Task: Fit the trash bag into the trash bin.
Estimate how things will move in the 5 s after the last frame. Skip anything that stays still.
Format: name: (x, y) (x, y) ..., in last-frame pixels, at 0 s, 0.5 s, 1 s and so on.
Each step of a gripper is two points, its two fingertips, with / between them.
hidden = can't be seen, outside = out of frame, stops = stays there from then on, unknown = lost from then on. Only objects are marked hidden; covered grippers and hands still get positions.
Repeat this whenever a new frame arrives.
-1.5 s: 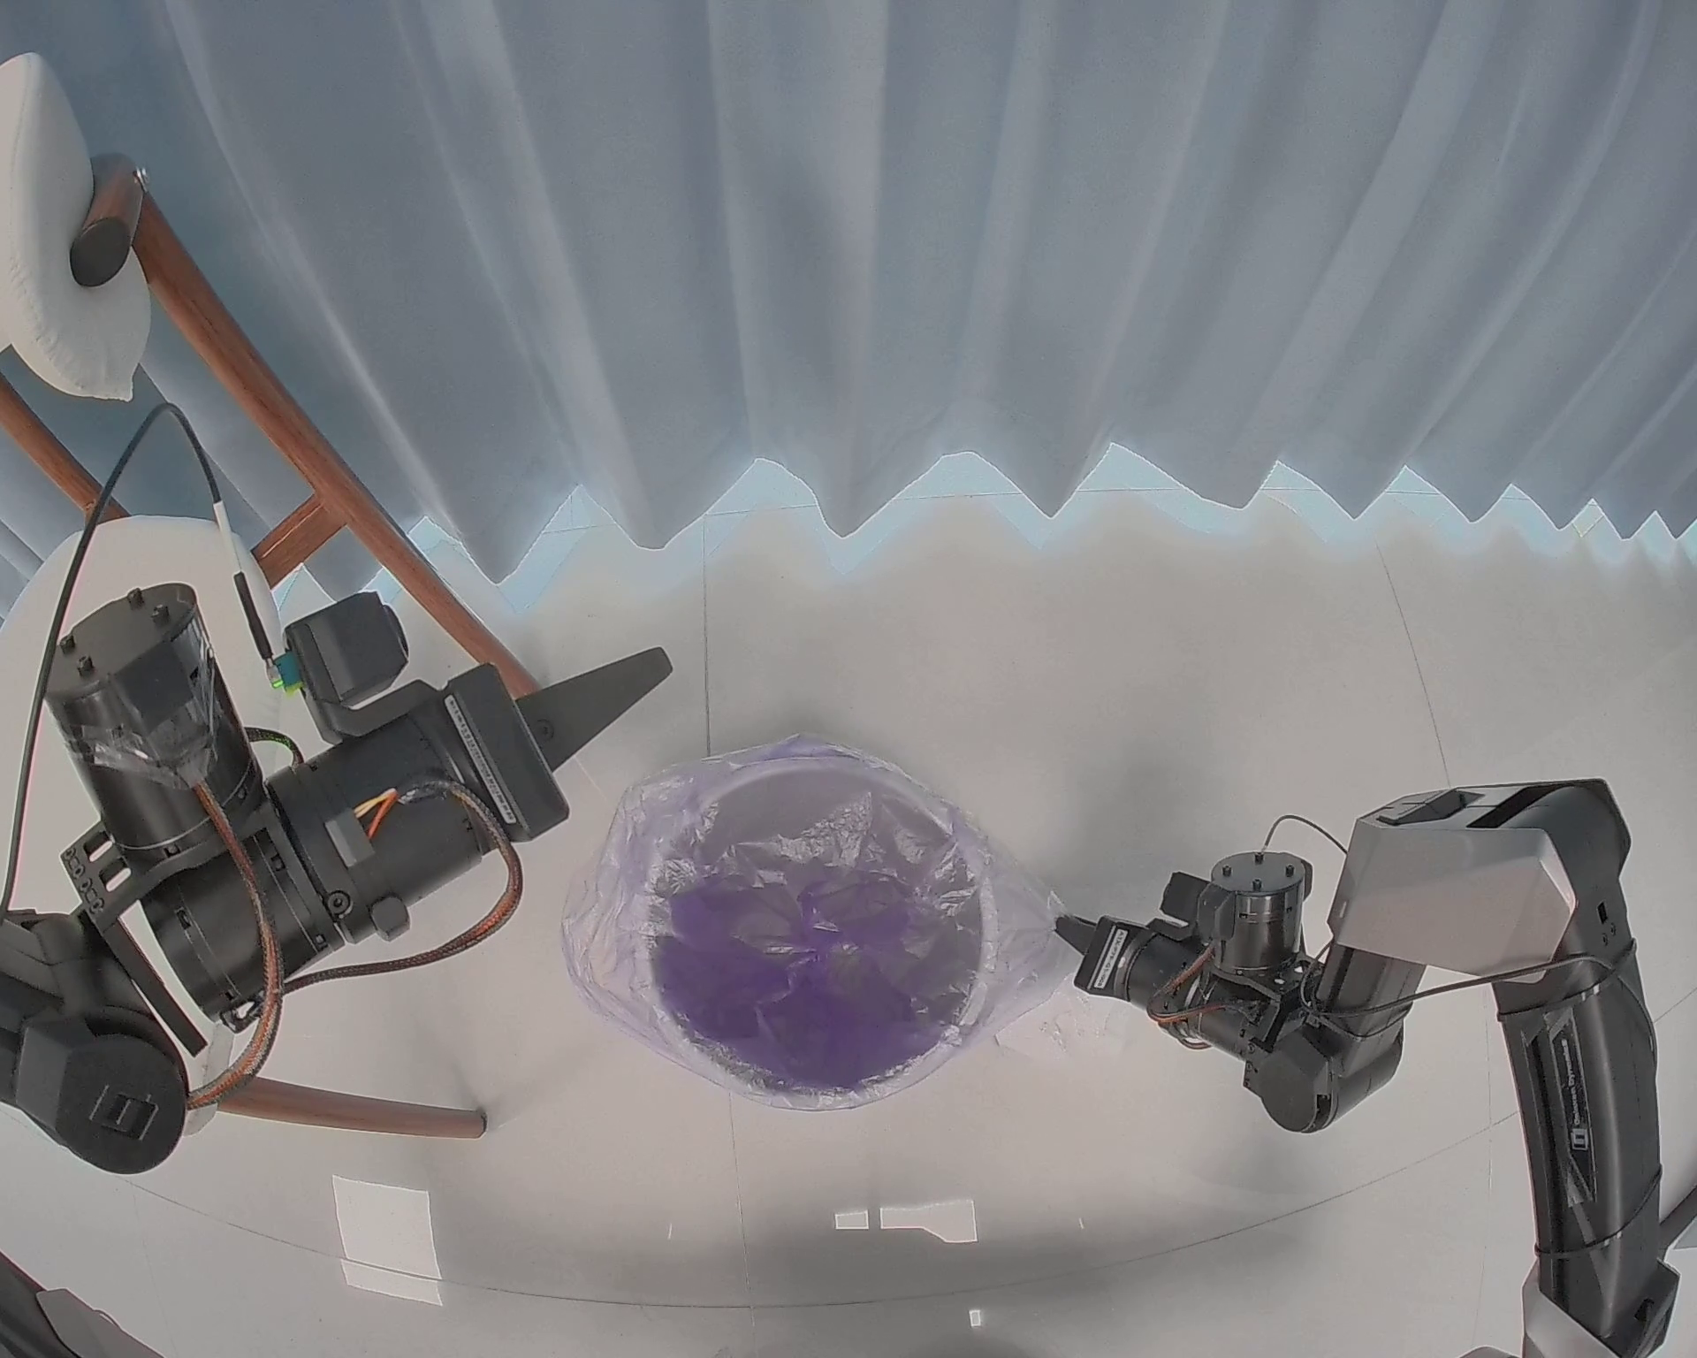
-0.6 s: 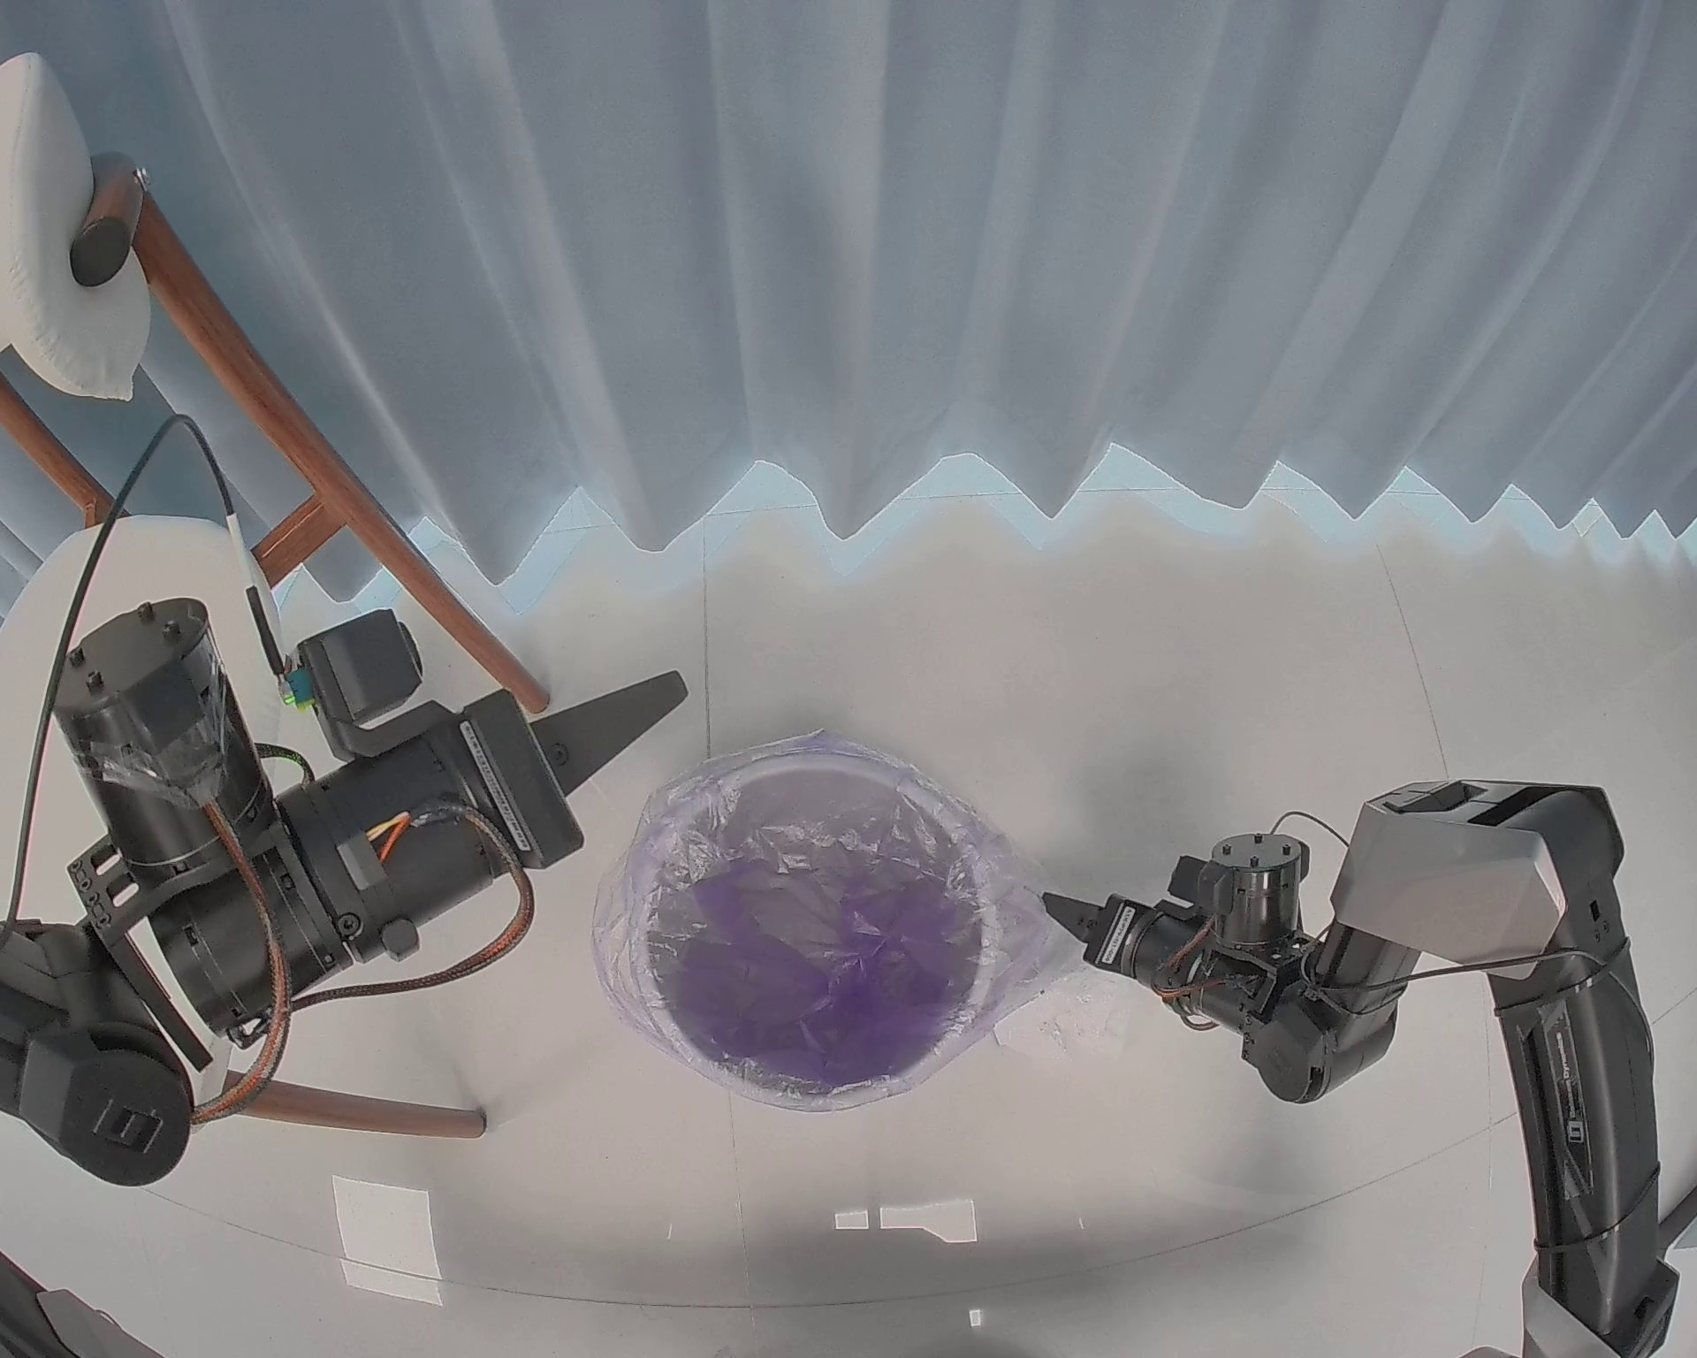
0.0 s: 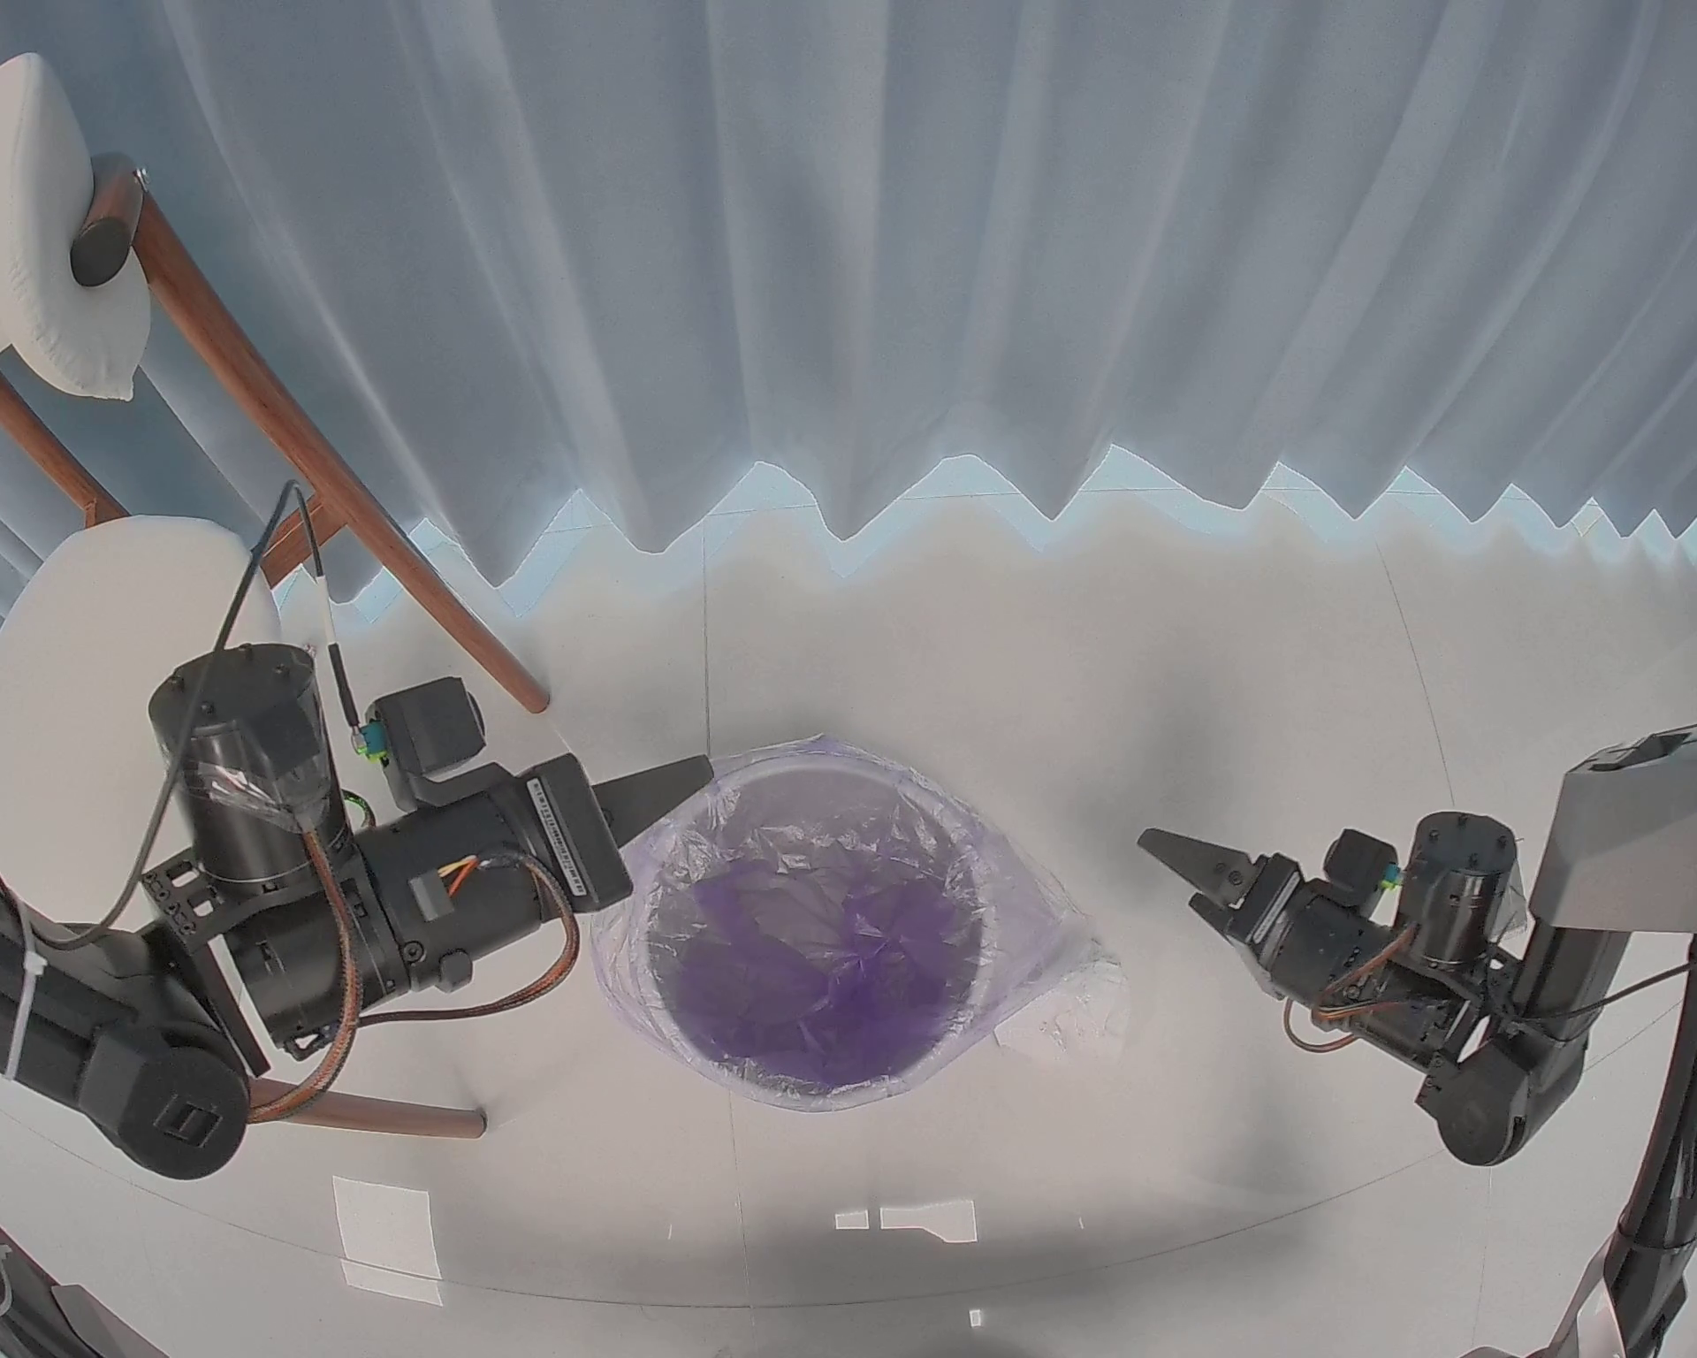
purple trash bag: (822, 928) (825, 857) (827, 790) stops
round trash bin: (817, 928) (818, 856) (819, 788) stops
crumpled white paper: (1061, 1008) (1061, 952) (1061, 899) stops
robot's left gripper: (702, 775)/(707, 773) (708, 850)/(713, 848) (675, 964)/(760, 941) (627, 1013)/(735, 985) (584, 1015)/(674, 975) (550, 1004)/(615, 932) (578, 942)/(636, 867) (613, 956)/(674, 886) (598, 958)/(672, 893) (604, 939)/(687, 885) (602, 977)/(693, 926)
robot's right gripper: (1150, 848)/(1198, 911) (1280, 773)/(1305, 859) (1302, 786)/(1328, 869) (1300, 807)/(1325, 888) (1293, 819)/(1319, 898) stops

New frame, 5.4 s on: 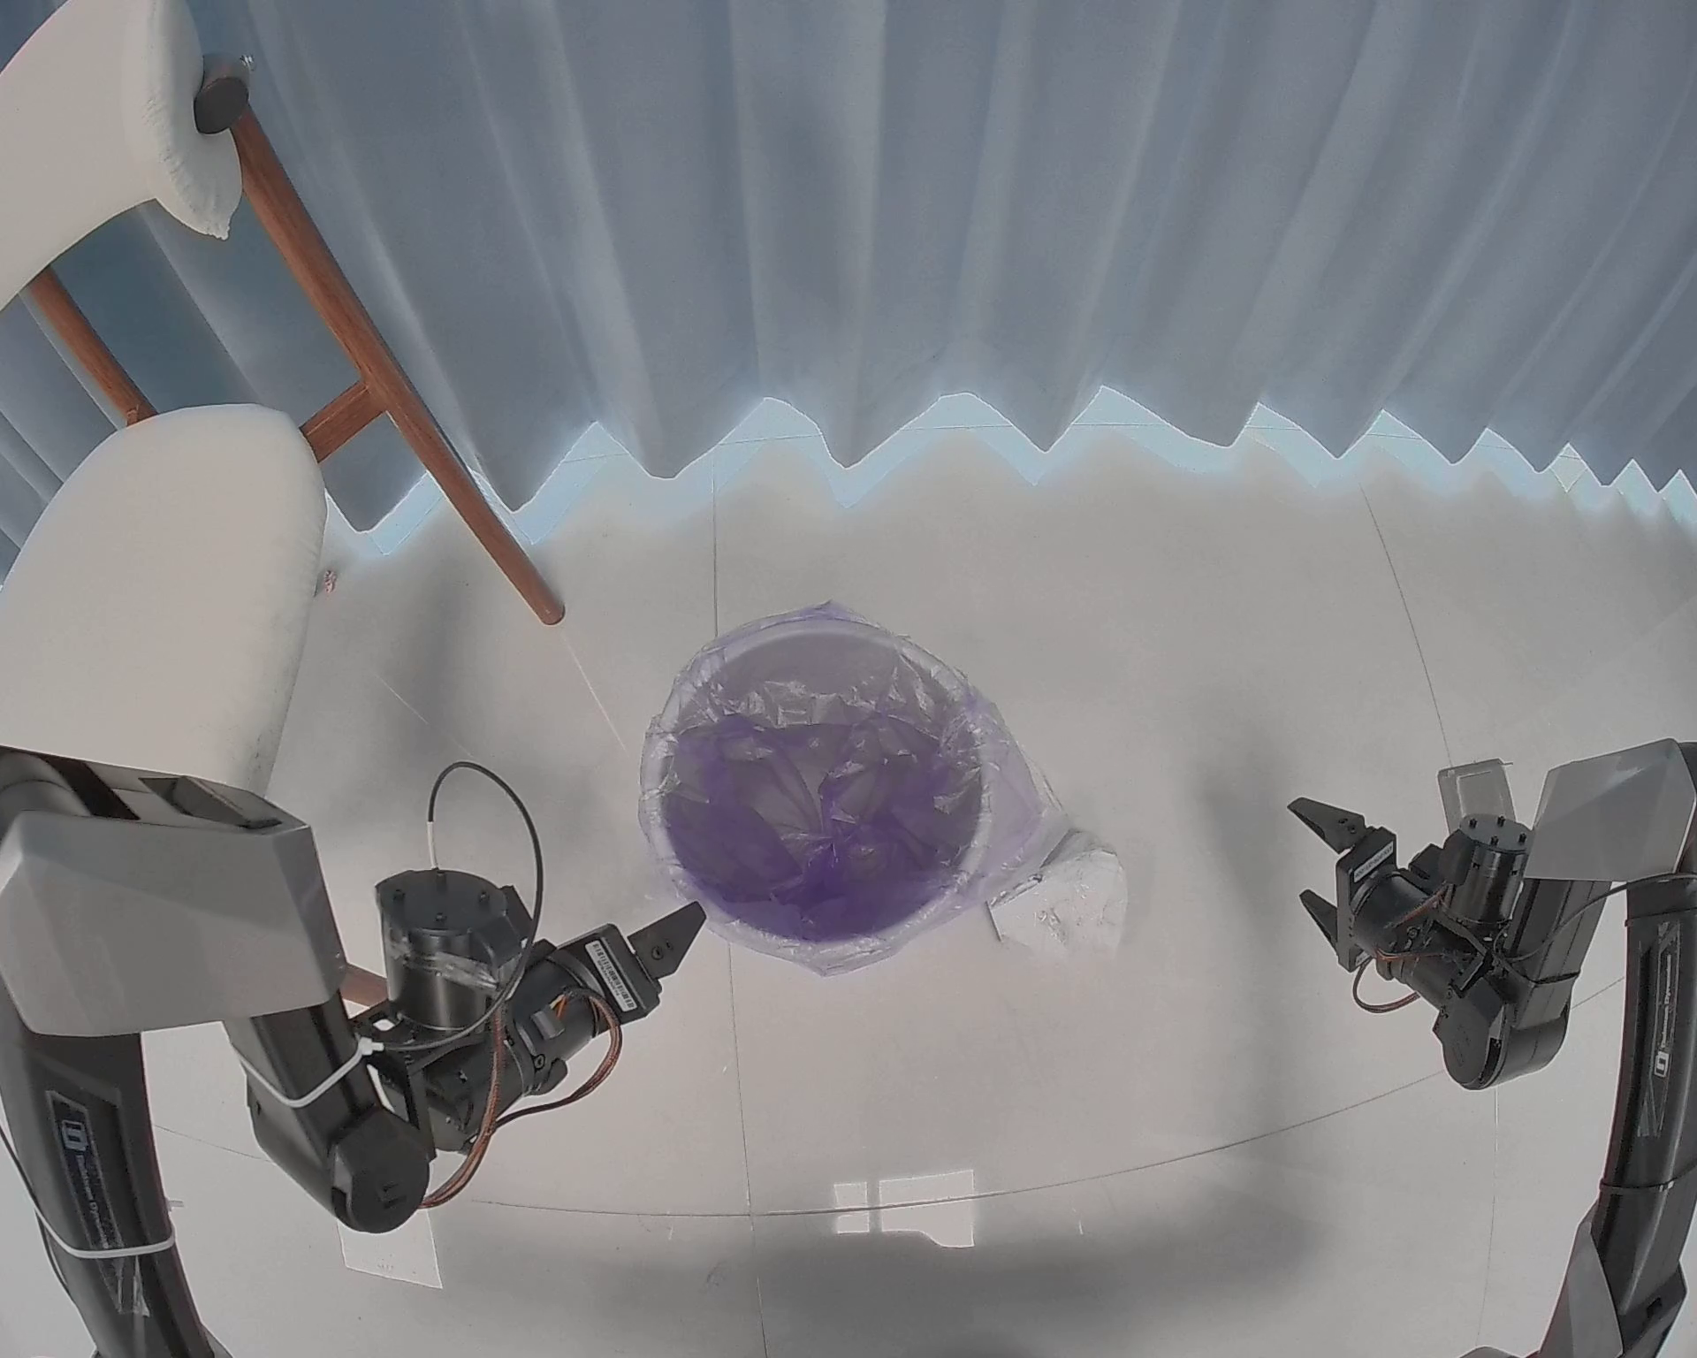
robot's left gripper: (595, 960)/(697, 916) (576, 852)/(685, 816) (496, 671)/(606, 596) (271, 510)/(307, 357) (249, 504)/(272, 346) (249, 503)/(271, 345) (254, 512)/(277, 358) (272, 533)/(294, 389) (274, 542)/(298, 401) (278, 551)/(305, 415) (279, 556)/(307, 421)
robot's right gripper: (1297, 815)/(1307, 903) (1294, 820)/(1306, 907) (1262, 885)/(1291, 958) (1116, 1003)/(1184, 1032) (1056, 1076)/(1123, 1089) (1023, 1002)/(1078, 1024) (983, 909)/(1039, 940) (960, 923)/(1023, 939) (943, 889)/(1008, 909) (946, 892)/(1014, 918) (971, 865)/(1052, 894)

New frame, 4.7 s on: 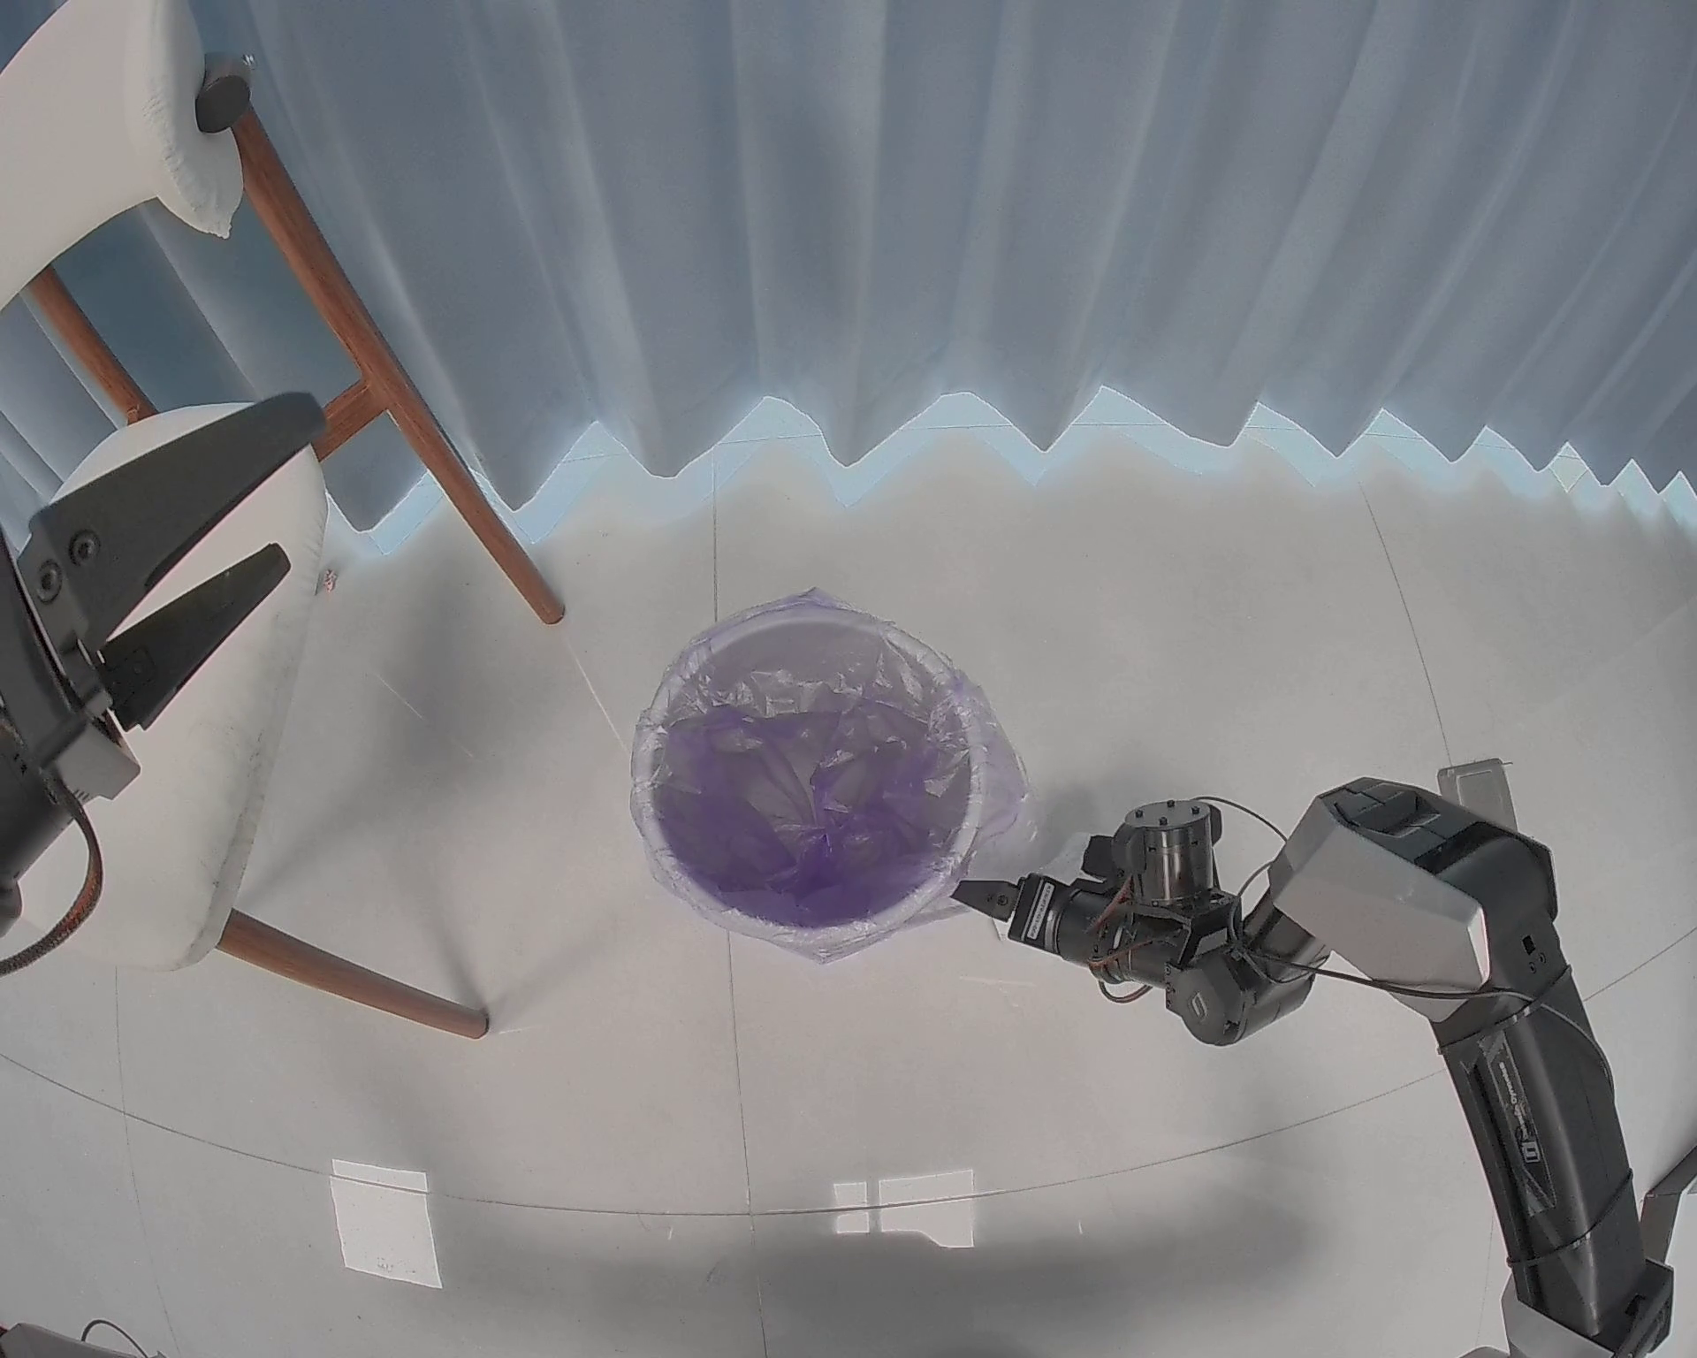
purple trash bag: (819, 777) (818, 776) (817, 775) (817, 774) (817, 774) (817, 773) (815, 757) (811, 732) stops
round trash bin: (811, 774) (811, 774) (811, 774) (811, 774) (811, 774) (811, 774) (808, 757) (803, 727) stops
robot's left gripper: (279, 554)/(306, 419) (279, 556)/(307, 421) (281, 561)/(310, 429) (285, 570)/(315, 442) (285, 569)/(316, 441) (284, 569)/(315, 441) (287, 573)/(319, 446) (291, 574)/(328, 448) (293, 579)/(332, 455) (325, 583)/(352, 436) (428, 700)/(395, 567)
robot's right gripper: (954, 892)/(1026, 919) (980, 858)/(1064, 881) (1002, 902)/(1086, 926) (893, 935)/(978, 943) (874, 951)/(955, 950) (850, 960)/(929, 955) (838, 932)/(915, 932) (844, 896)/(920, 929) (865, 894)/(946, 944) (876, 990)/(981, 1032) (911, 866)/(1020, 924)

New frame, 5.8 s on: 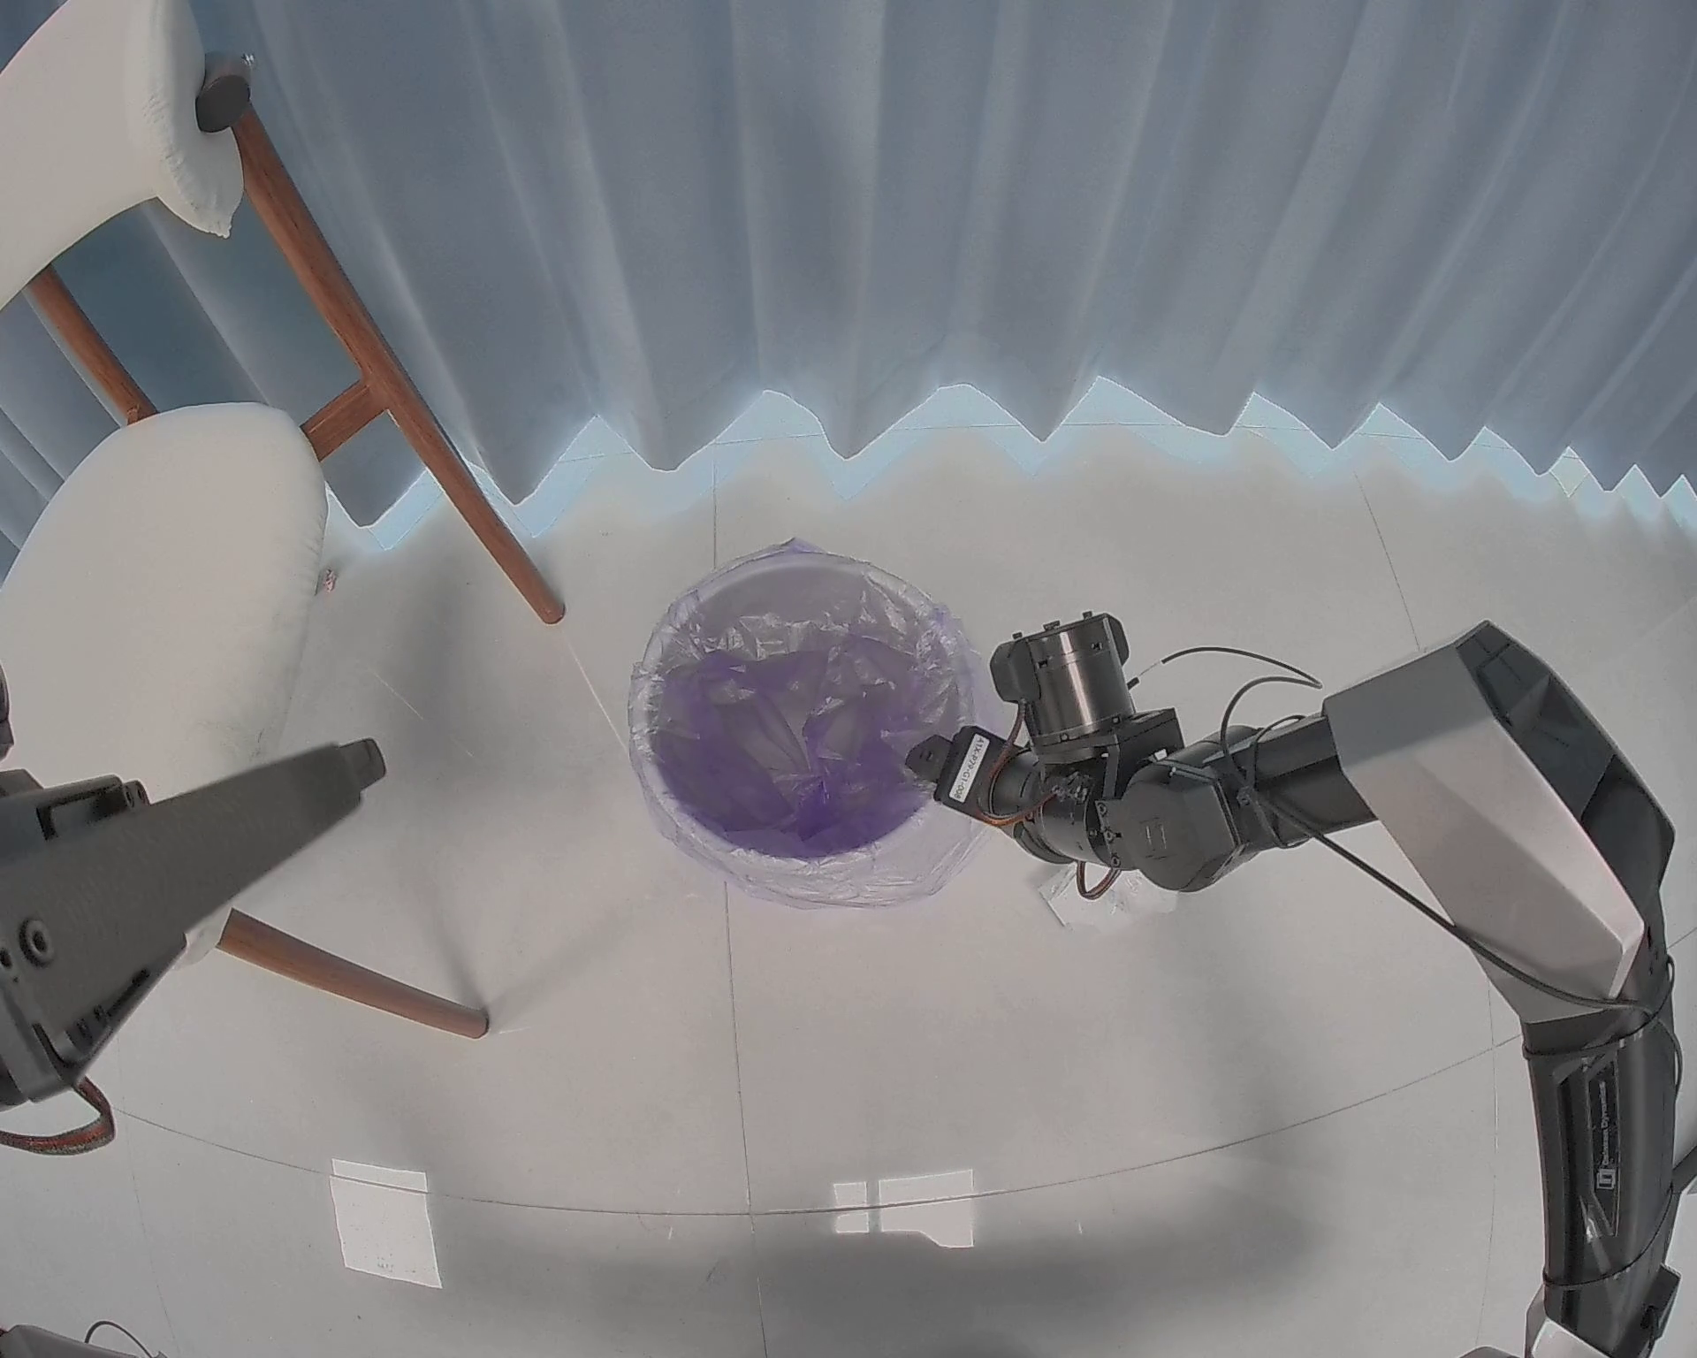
purple trash bag: (809, 727) (820, 769) (862, 887) (917, 996) stops
round trash bin: (801, 716) (818, 763) (868, 889) (925, 1007) (912, 1016) stops
robot's left gripper: (370, 756)/(326, 788) (365, 762)/(322, 802) (348, 735)/(304, 754) (357, 766)/(408, 729) (392, 810)/(465, 773) (442, 866)/(530, 825) (514, 965)/(608, 929) (545, 985)/(640, 1005) (585, 1047)/(682, 1093) (620, 1003)/(723, 1045) (629, 947)/(735, 974)
robot's right gripper: (920, 766)/(1031, 815) (957, 812)/(977, 820) (1004, 861)/(1019, 860) (1041, 902)/(1054, 892) (973, 941)/(1025, 886) (988, 870)/(1069, 792) (1099, 748)/(1169, 724) (1304, 655)/(1319, 735) (1353, 709)/(1349, 808) (1385, 708)/(1380, 801) (1385, 723)/(1380, 815)

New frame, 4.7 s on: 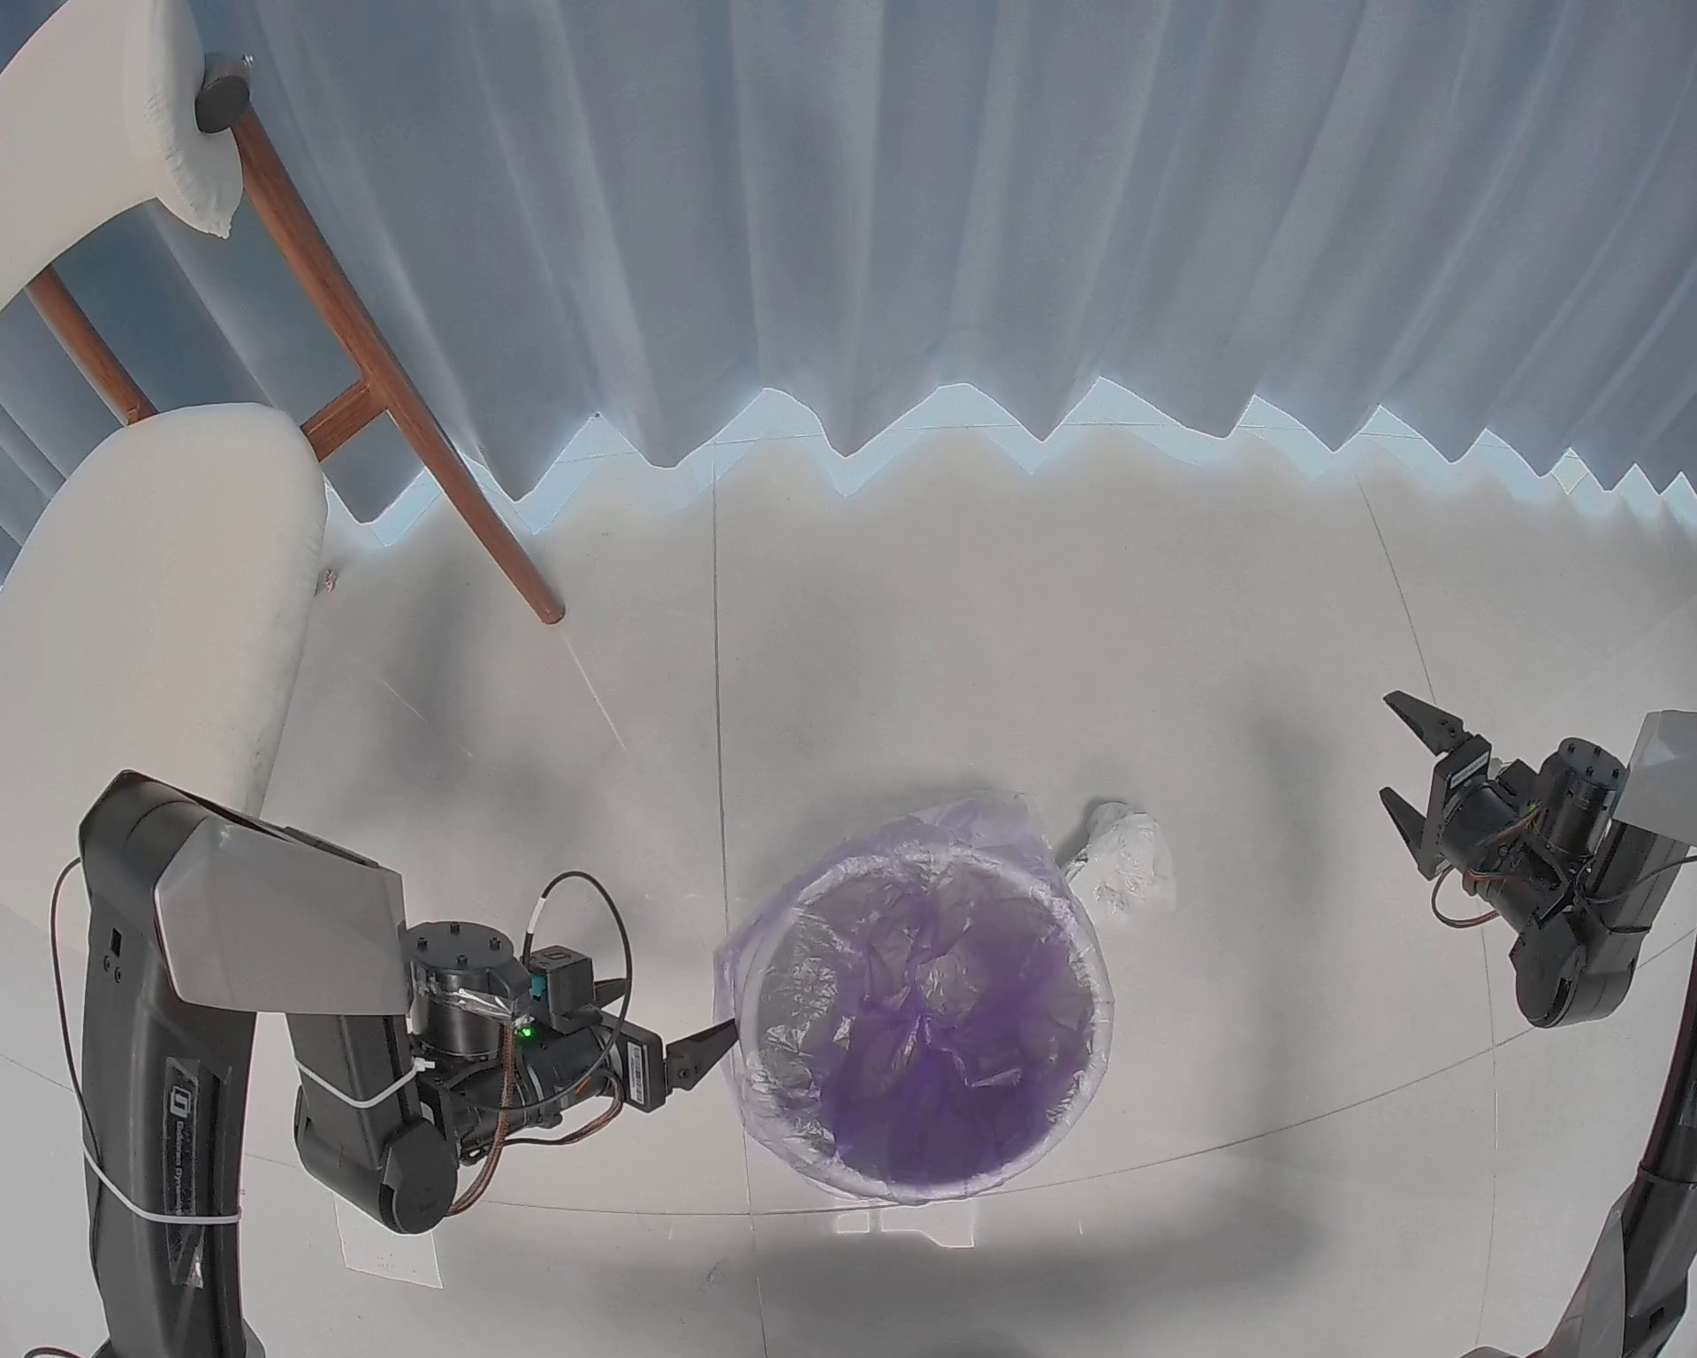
purple trash bag: (915, 1003) (920, 1008) (920, 1008) (920, 1008) (923, 1005) (929, 999) (933, 995) (933, 995) (933, 995) (927, 995) (866, 997)
round trash bin: (923, 1021) (923, 1021) (923, 1021) (923, 1021) (926, 1019) (934, 1012) (939, 1008) (939, 1008) (939, 1008) (931, 1008) (867, 1009)
crumpled white paper: (1114, 870) (1114, 870) (1114, 870) (1114, 870) (1114, 870) (1114, 870) (1114, 870) (1114, 870) (1114, 870) (1109, 869) (1066, 869)
robot's left gripper: (630, 988)/(733, 1028) (627, 947)/(732, 968) (621, 951)/(722, 962) (603, 1001)/(706, 1021) (673, 910)/(777, 932) (697, 867)/(799, 882) (669, 873)/(767, 881) (675, 851)/(787, 867) (557, 626)/(694, 627) (375, 427)/(465, 356) (295, 393)/(350, 297)
robot's right gripper: (1391, 707)/(1386, 800) (1382, 732)/(1378, 823) (1378, 753)/(1375, 843) (1373, 766)/(1371, 854) (1372, 769)/(1370, 857) (1372, 769)/(1369, 857) (1370, 772)/(1369, 860) (1367, 777)/(1367, 863) (1375, 751)/(1375, 839) (1304, 831)/(1360, 874) (1257, 891)/(1328, 928)

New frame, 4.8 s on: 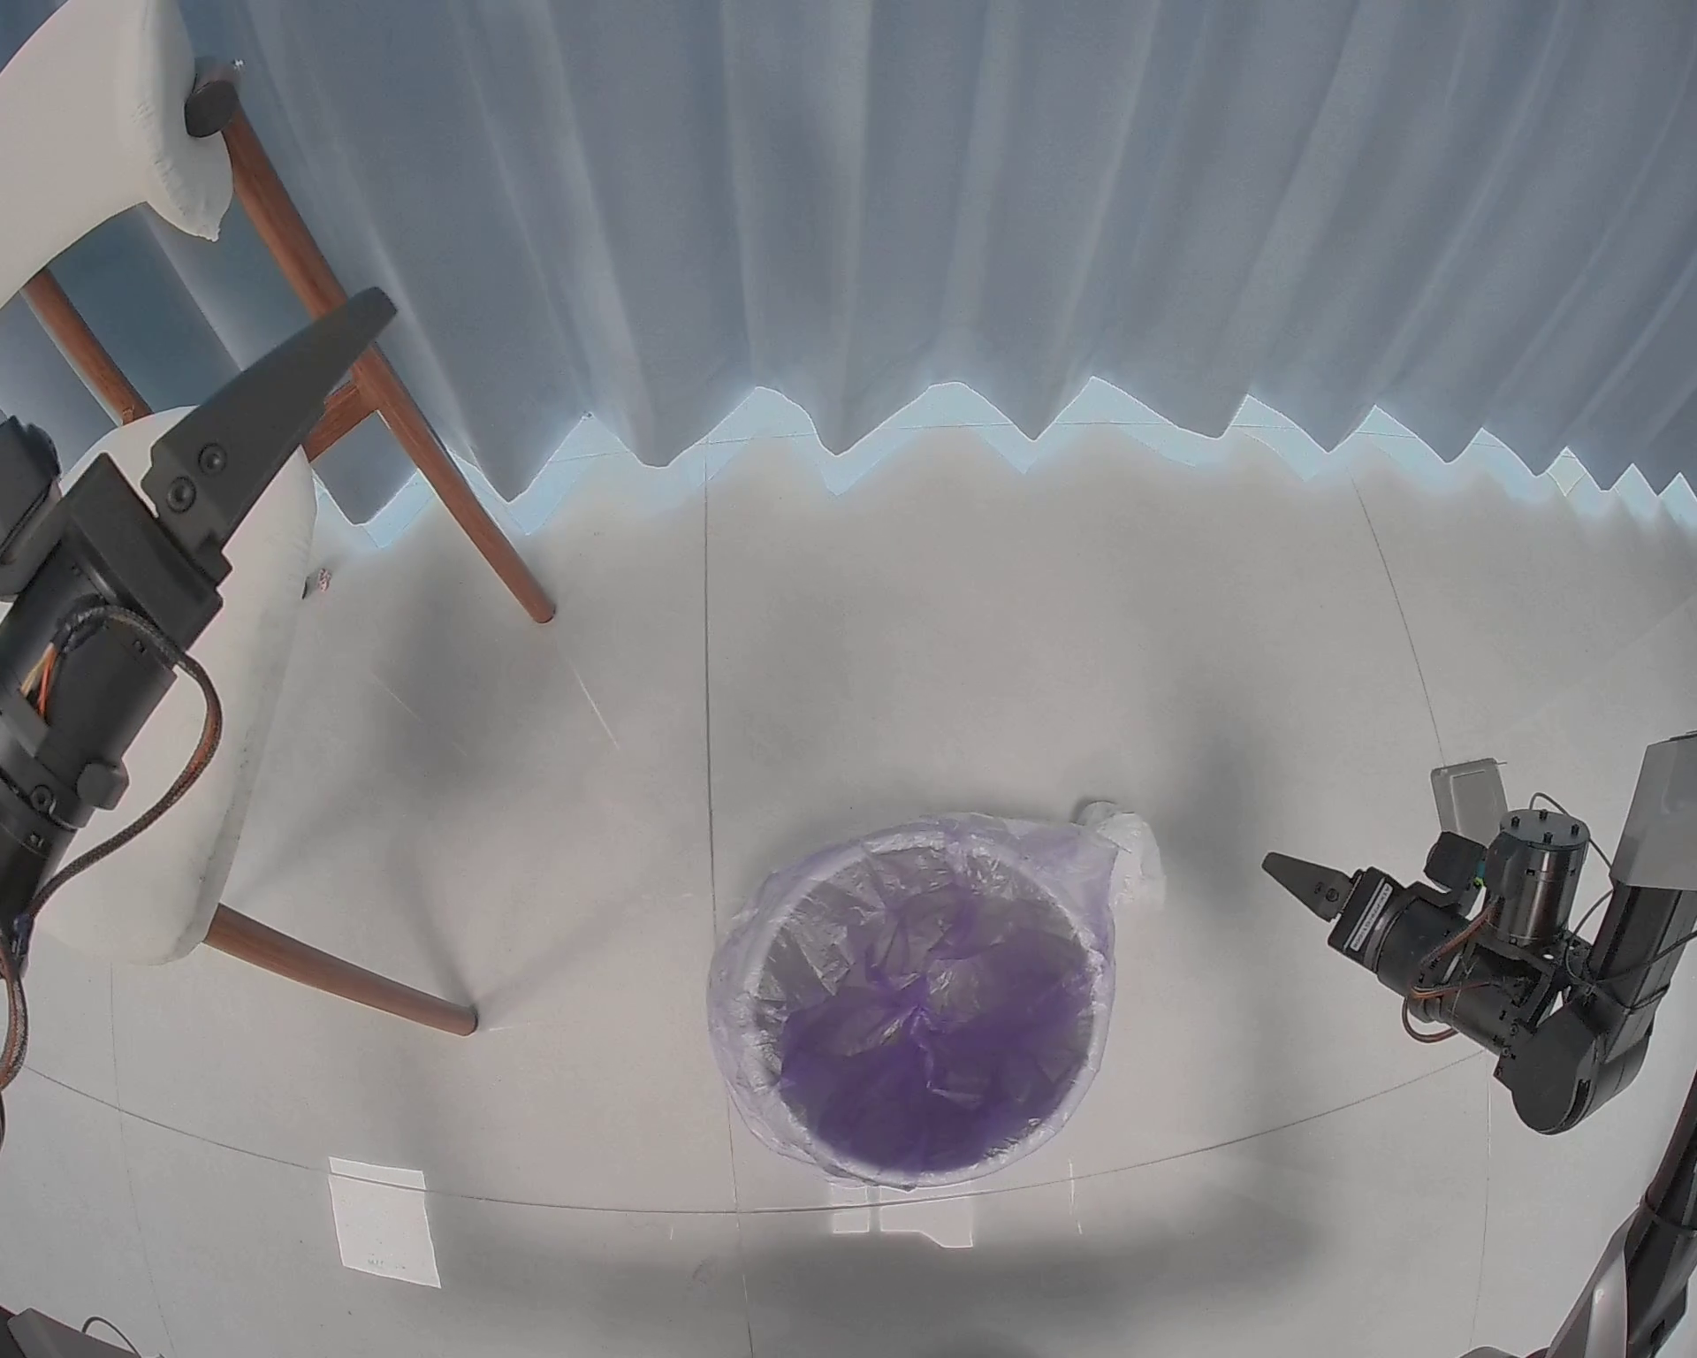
purple trash bag: (917, 995) (790, 1000) (780, 980) (771, 959) (761, 939) stops
round trash bin: (920, 1008) (788, 1010) (776, 990) (764, 970) (753, 950) stops
crumpled white paper: (1103, 867) (1010, 873) (999, 858) (987, 844) (976, 830) (967, 830) stops
robot's left gripper: (312, 400)/(373, 308) (291, 395)/(344, 299) (298, 400)/(345, 296) (288, 407)/(334, 303) (284, 418)/(333, 318) (287, 438)/(341, 343) (292, 447)/(349, 355) (295, 450)/(352, 360) (296, 455)/(353, 366) (303, 465)/(363, 379) (313, 478)/(377, 396)
robot's right gripper: (1271, 871)/(1337, 913) (1222, 930)/(1308, 947) (1115, 950)/(1207, 949) (1036, 898)/(1130, 887) (1005, 852)/(1098, 839) (958, 856)/(1051, 840) (994, 861)/(999, 860) (1108, 874)/(1113, 874) (1049, 817)/(1138, 825) (986, 804)/(1075, 812) (938, 829)/(1027, 833)

